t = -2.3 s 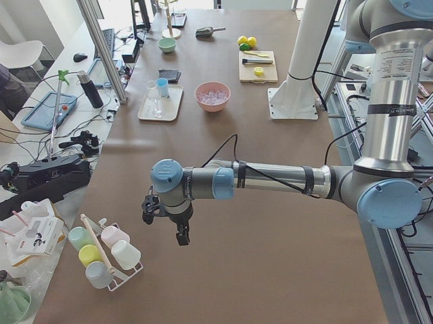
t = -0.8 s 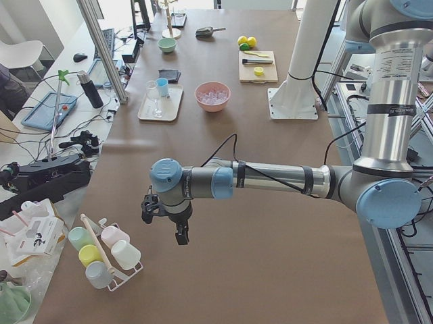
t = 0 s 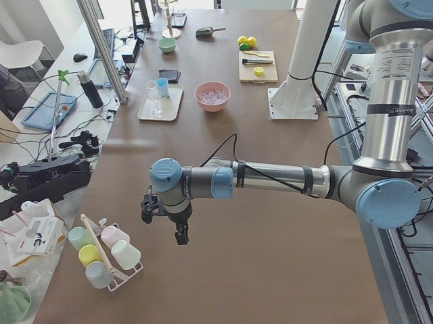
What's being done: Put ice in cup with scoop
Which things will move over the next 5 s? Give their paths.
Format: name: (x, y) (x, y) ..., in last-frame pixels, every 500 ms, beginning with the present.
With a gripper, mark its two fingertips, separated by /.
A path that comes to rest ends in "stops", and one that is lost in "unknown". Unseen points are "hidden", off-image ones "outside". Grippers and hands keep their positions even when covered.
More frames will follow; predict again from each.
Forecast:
robot's left gripper: (186, 241)/(187, 217) (185, 240)/(186, 216) (178, 229)/(183, 206) (171, 201)/(180, 182) (179, 165)/(191, 150) (193, 138)/(207, 125) (199, 121)/(216, 115) (204, 114)/(220, 112) (202, 115)/(217, 113) stops
robot's right gripper: (221, 10)/(221, 4) (221, 10)/(221, 4) (222, 15)/(223, 9) (221, 21)/(223, 16) (222, 28)/(224, 23) (223, 30)/(224, 26) (223, 32)/(224, 27) (222, 33)/(223, 29) stops

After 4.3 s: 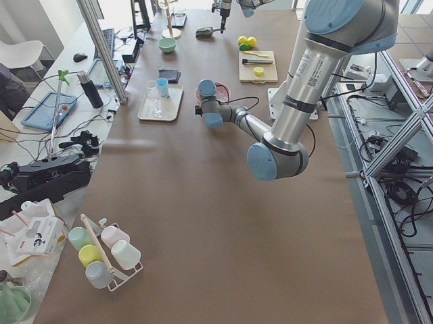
metal scoop: (207, 32) (207, 32) (207, 32) (207, 32) (206, 31) (206, 31) (205, 29) (202, 25) (200, 23) stops
robot's right gripper: (222, 34)/(223, 31) (222, 34)/(223, 32) (222, 34)/(223, 32) (222, 34)/(223, 32) (222, 34)/(223, 33) (222, 34)/(222, 32) (221, 31)/(221, 30) (220, 26)/(219, 25) (217, 24)/(217, 23) (215, 24)/(214, 23) (214, 25)/(213, 23)

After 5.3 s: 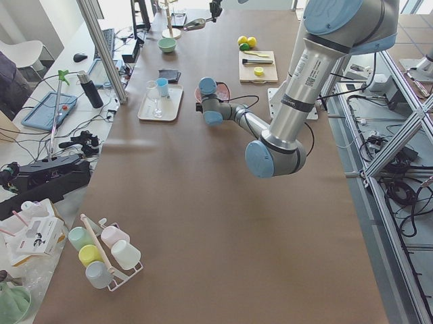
metal scoop: (198, 24) (200, 26) (202, 30) (202, 40) (204, 47) (206, 52) (210, 55) (214, 58) (214, 61) (214, 63) (215, 66)
robot's right gripper: (215, 23)/(214, 22) (215, 22)/(213, 21) (218, 26)/(216, 25) (215, 33)/(213, 32) (217, 39)/(214, 38) (218, 40)/(215, 39) (220, 40)/(217, 40) (224, 42)/(221, 41) (223, 42)/(220, 42) (221, 44)/(217, 44) (221, 47)/(218, 47)

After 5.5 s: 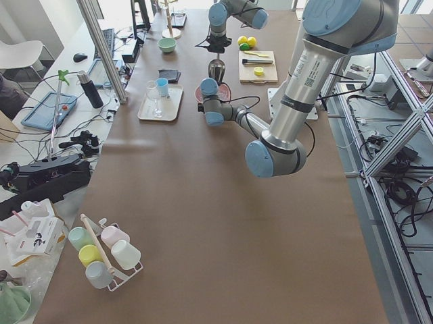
metal scoop: (216, 70) (215, 72) (215, 74) (215, 77) (215, 80) (214, 81) (214, 83) stops
robot's right gripper: (222, 49)/(219, 48) (220, 52)/(217, 51) (220, 54)/(217, 54) (220, 59)/(217, 59) (219, 62)/(216, 62) (219, 65)/(215, 64) (218, 67)/(215, 66) (218, 70)/(214, 70) (217, 74)/(214, 73) (217, 77)/(214, 76) (219, 78)/(215, 78)

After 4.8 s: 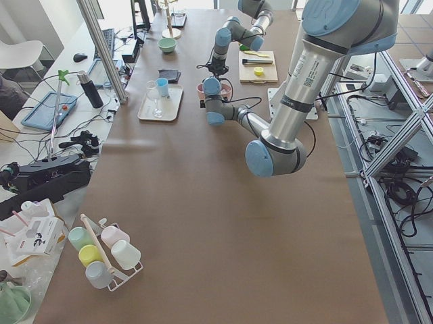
metal scoop: (214, 86) (214, 85) (214, 84) (214, 82) (214, 79) (213, 76) (210, 72) (205, 67) (198, 60) (191, 55) (184, 54)
clear ice cubes: hidden hidden hidden hidden hidden (212, 77) (209, 73) (204, 68) (196, 61) (189, 57) (182, 55)
robot's left gripper: (206, 108)/(222, 107) (207, 107)/(222, 105) (207, 107)/(222, 105) (207, 107)/(222, 105) (207, 109)/(222, 107) (207, 111)/(222, 109) (206, 113)/(222, 111) (207, 116)/(222, 113) (206, 116)/(222, 113) (199, 125)/(215, 122) (182, 137)/(199, 132)
robot's right gripper: (218, 77)/(215, 77) (220, 79)/(217, 78) (219, 78)/(216, 77) (219, 76)/(216, 75) (219, 74)/(216, 73) (220, 72)/(217, 71) (219, 68)/(215, 67) (216, 62)/(213, 61) (213, 55)/(210, 54) (209, 51)/(207, 50) (205, 52)/(203, 50)

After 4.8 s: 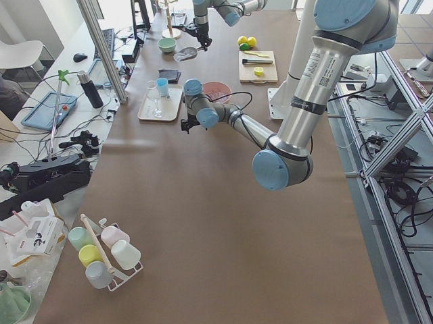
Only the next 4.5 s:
metal scoop: (187, 53) (180, 55) (174, 58) (171, 61) (170, 64) stops
clear ice cubes: (185, 55) (178, 56) (172, 59) (169, 62) (168, 65) (169, 66) stops
robot's left gripper: (187, 134)/(204, 131) (178, 136)/(194, 128) (170, 146)/(182, 133) (163, 181)/(171, 164) (161, 216)/(168, 195) (169, 234)/(176, 210) (172, 240)/(179, 215) stops
robot's right gripper: (206, 51)/(204, 50) (200, 53)/(198, 52) (193, 57)/(191, 55) (190, 59)/(188, 57) (190, 59)/(188, 57) (191, 57)/(189, 55) (192, 56)/(190, 54) (192, 54)/(190, 52) stops

